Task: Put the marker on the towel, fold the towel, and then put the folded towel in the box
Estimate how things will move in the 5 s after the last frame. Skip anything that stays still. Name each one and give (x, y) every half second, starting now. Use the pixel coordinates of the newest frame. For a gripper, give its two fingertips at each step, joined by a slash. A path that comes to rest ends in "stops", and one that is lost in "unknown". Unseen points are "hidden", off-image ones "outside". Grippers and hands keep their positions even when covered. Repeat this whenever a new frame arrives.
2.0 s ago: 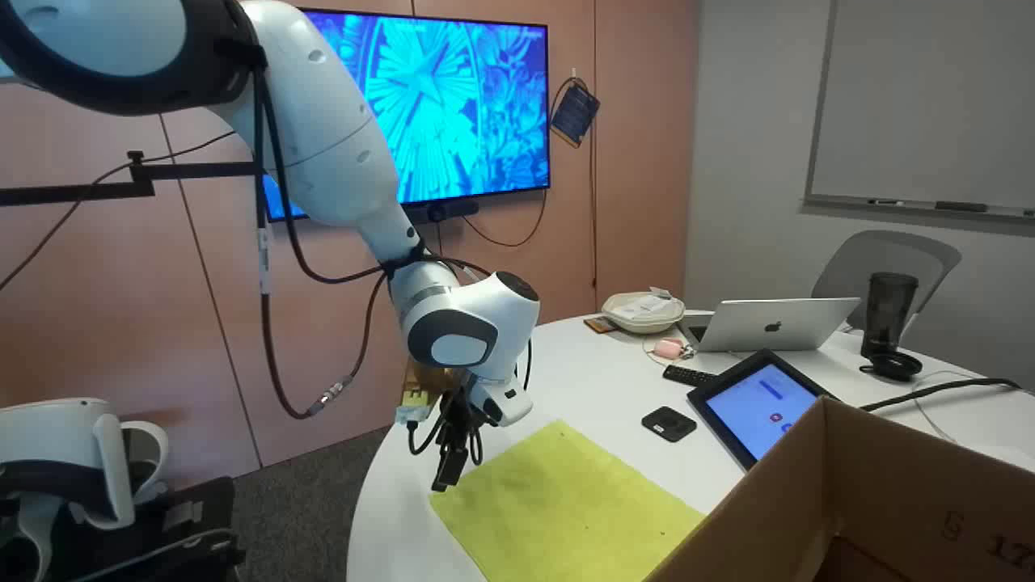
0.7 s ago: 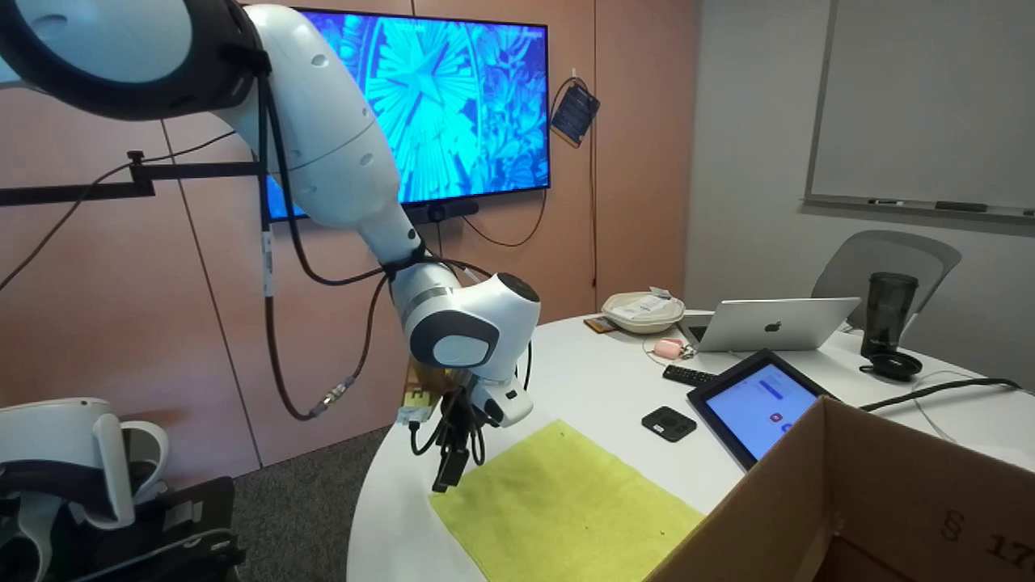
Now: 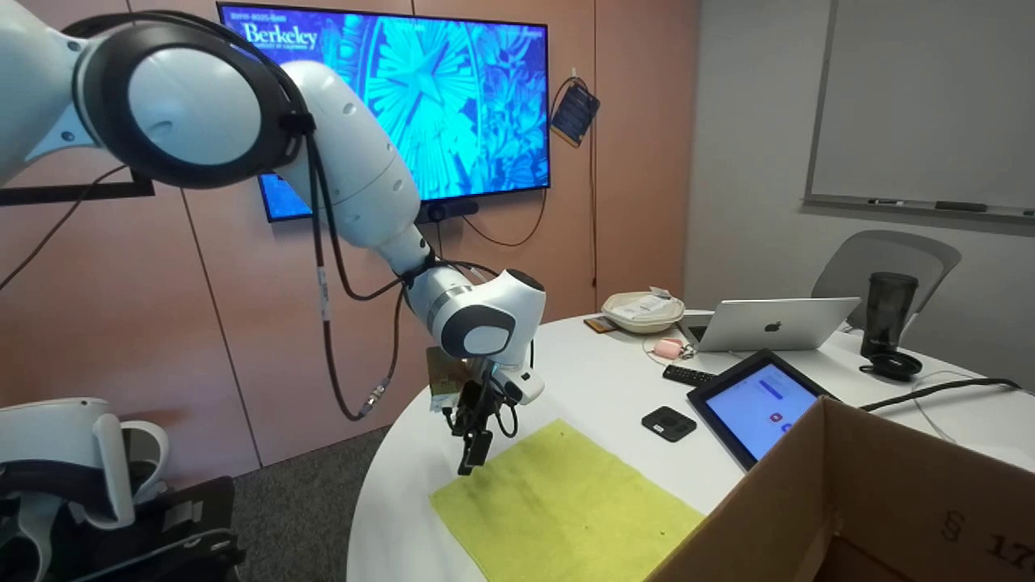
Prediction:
green marker: (471, 409) (471, 409) (471, 409) (471, 409) (471, 409) (471, 409) (474, 409) (485, 410) (496, 410) (513, 419) (526, 447)
gripper: (464, 474)/(457, 438) (475, 449)/(462, 419) (483, 443)/(466, 417) (494, 428)/(474, 405) (491, 422)/(470, 399) (482, 424)/(460, 403) (479, 421)/(467, 411) (477, 420)/(472, 415) (491, 420)/(486, 415) (514, 424)/(509, 419) (525, 460)/(521, 454)

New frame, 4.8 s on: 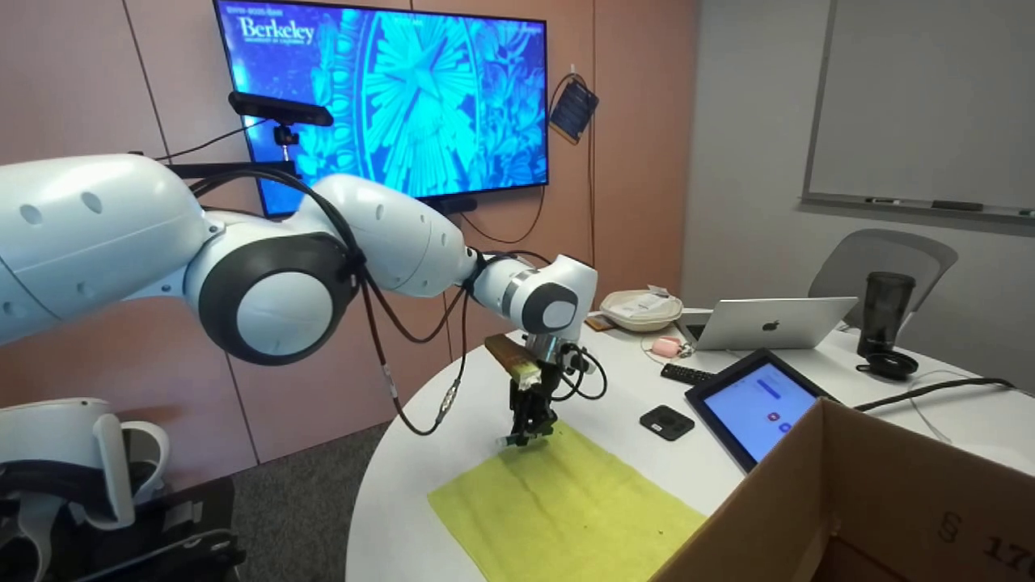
green marker: (524, 435) (528, 465) (528, 479) (546, 492) (547, 501) (544, 516) stops
gripper: (522, 445)/(518, 439) (525, 478)/(521, 470) (522, 490)/(517, 483) (542, 500)/(537, 492) (544, 512)/(539, 503) (538, 525)/(534, 516) (537, 543)/(529, 525) (544, 554)/(529, 511) (529, 576)/(526, 523) outside/(546, 549) outside/(560, 574)

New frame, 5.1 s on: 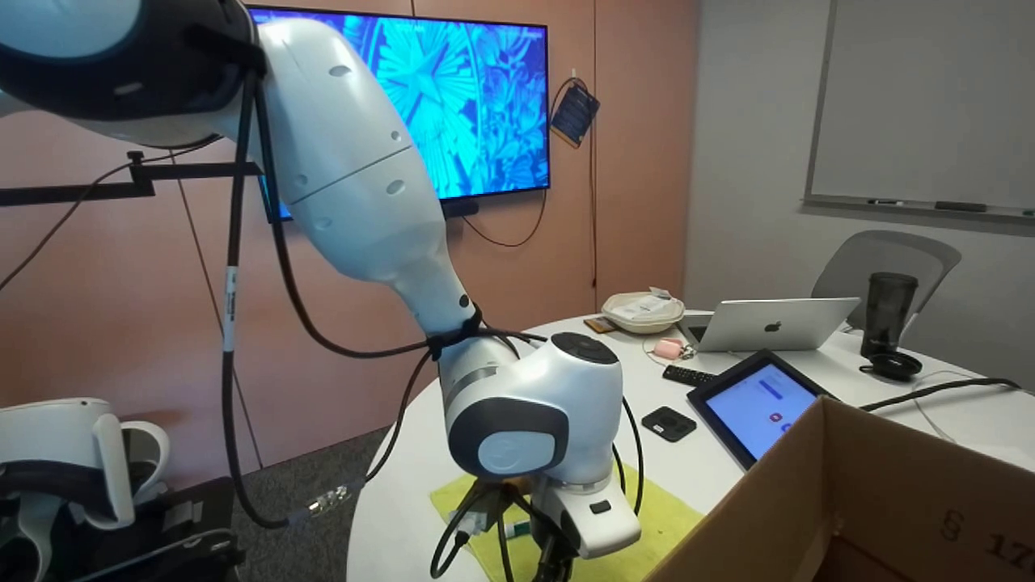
yellow-green towel: (561, 513) (561, 513) (561, 513) (561, 513) (561, 513) (561, 513) (561, 512) (560, 511) (555, 507) (547, 502) (538, 495)
gripper: outside/(561, 578) outside outside outside outside outside outside outside (581, 549)/(580, 542) (562, 505)/(560, 500) (518, 472)/(516, 467)

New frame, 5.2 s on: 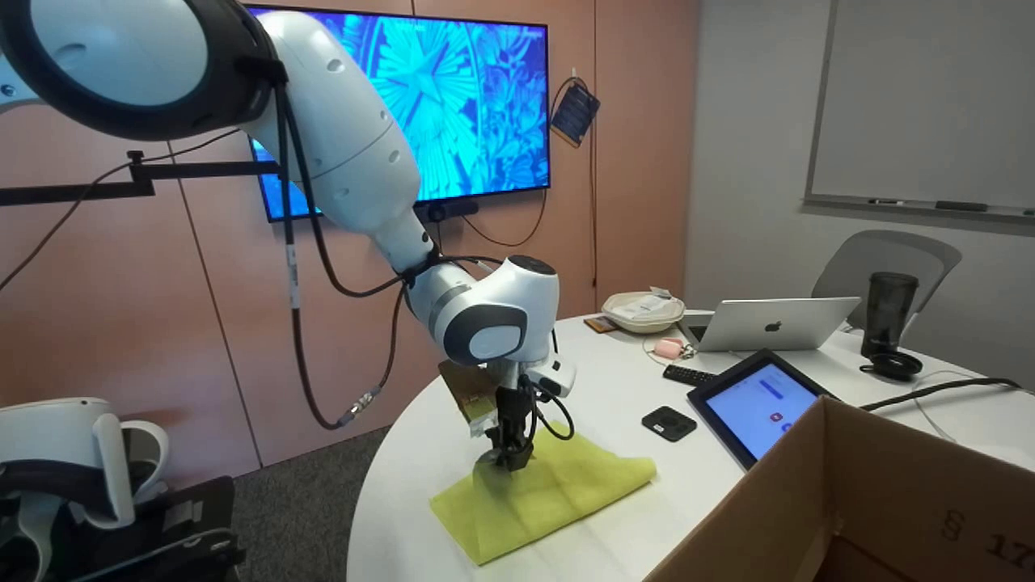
yellow-green towel: (532, 491) (522, 488) (511, 482) (506, 485) (502, 487) (498, 491) stops
gripper: (503, 467)/(500, 463) (482, 457)/(479, 453) (467, 445)/(464, 441) (445, 455)/(441, 451) (438, 483)/(435, 479) (427, 493)/(424, 489) (442, 495)/(426, 471) (504, 470)/(484, 432) (536, 471)/(519, 431) (527, 471)/(505, 438) (579, 479)/(545, 455)

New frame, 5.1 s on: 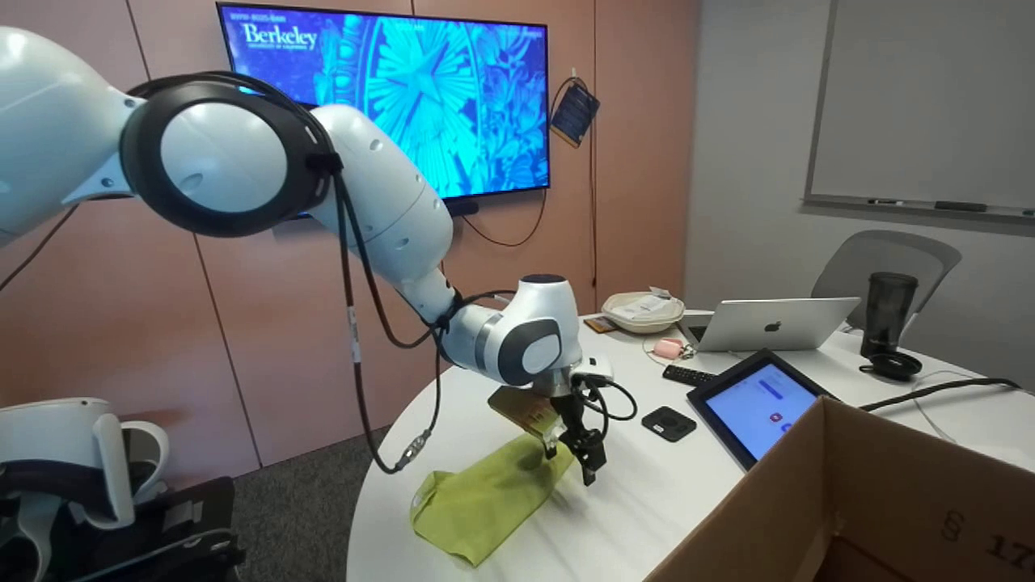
gripper: (589, 481)/(553, 458) (622, 486)/(581, 464) (621, 478)/(581, 456) (620, 476)/(581, 452) (594, 434)/(560, 410) (565, 423)/(533, 399) (555, 453)/(524, 427) (562, 460)/(528, 435) (573, 466)/(535, 444) (578, 474)/(540, 454) (571, 468)/(554, 459)

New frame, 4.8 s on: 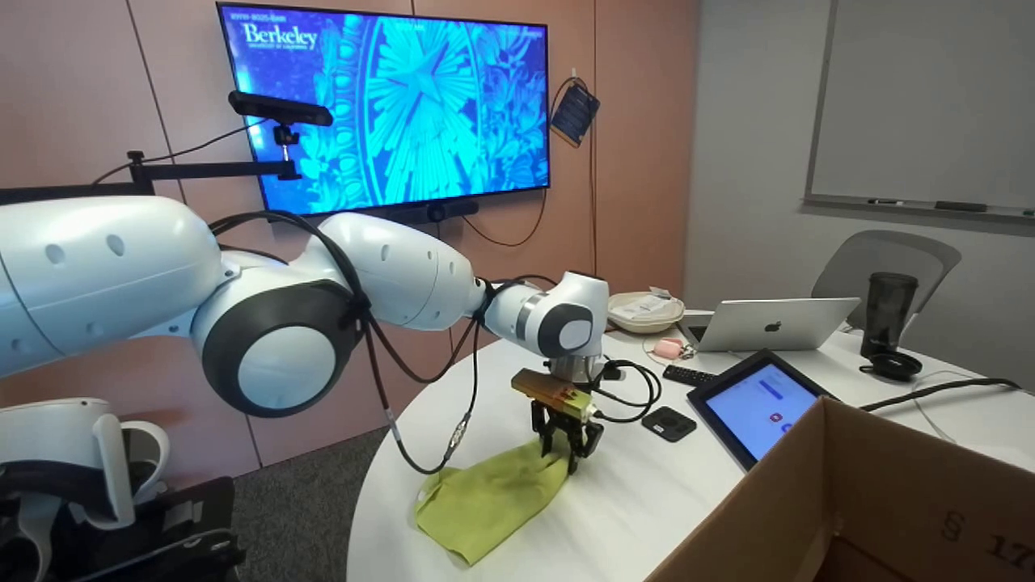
yellow-green towel: (496, 495) (499, 495) (488, 503) (505, 496) (518, 491) (511, 501) (505, 499) (491, 500) (467, 508) (458, 516) (450, 524)
gripper: (574, 472)/(549, 459) (564, 465)/(558, 461) (555, 470)/(550, 467) (568, 451)/(562, 447) (582, 448)/(577, 443) (566, 476)/(561, 470) (566, 465)/(562, 458) (527, 439)/(525, 433) (456, 468)/(456, 461) (405, 525)/(407, 517) (414, 538)/(417, 523)

